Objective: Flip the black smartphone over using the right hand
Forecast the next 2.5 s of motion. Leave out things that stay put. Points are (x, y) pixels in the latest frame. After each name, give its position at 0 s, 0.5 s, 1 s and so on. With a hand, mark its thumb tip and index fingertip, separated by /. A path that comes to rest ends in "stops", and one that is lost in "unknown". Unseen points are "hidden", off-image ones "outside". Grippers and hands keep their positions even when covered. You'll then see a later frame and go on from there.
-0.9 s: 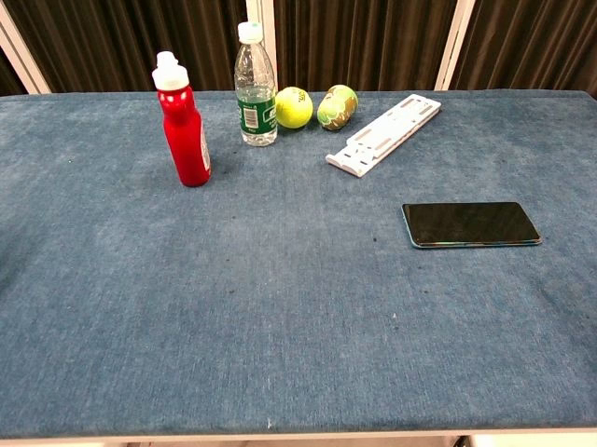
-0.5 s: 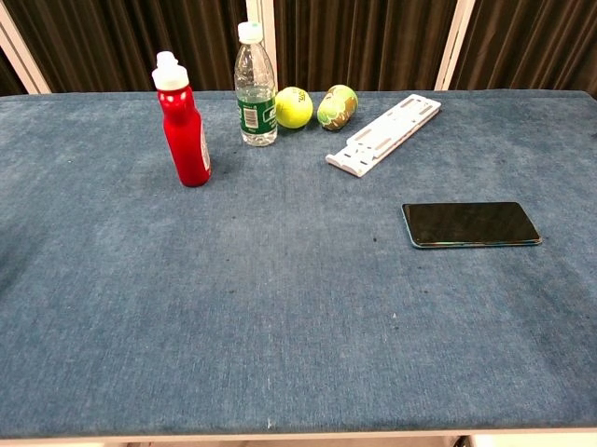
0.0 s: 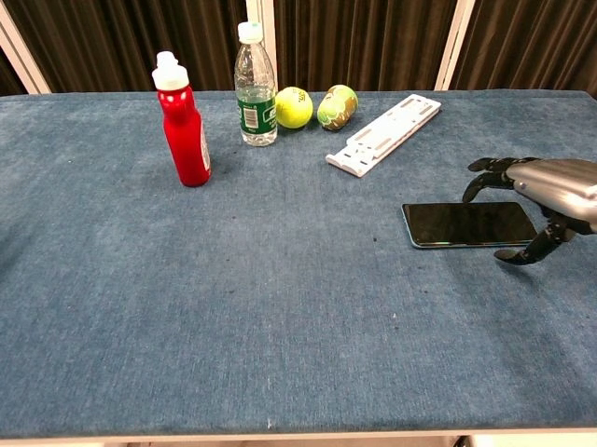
black and teal smartphone: (471, 225) (471, 223) (471, 219) (487, 222) (478, 215) (475, 214)
right robot hand: (496, 254)/(465, 201) (482, 250)/(454, 203) (486, 233)/(455, 208) (507, 221)/(476, 211) (491, 209)/(450, 185) (516, 176)/(470, 139)

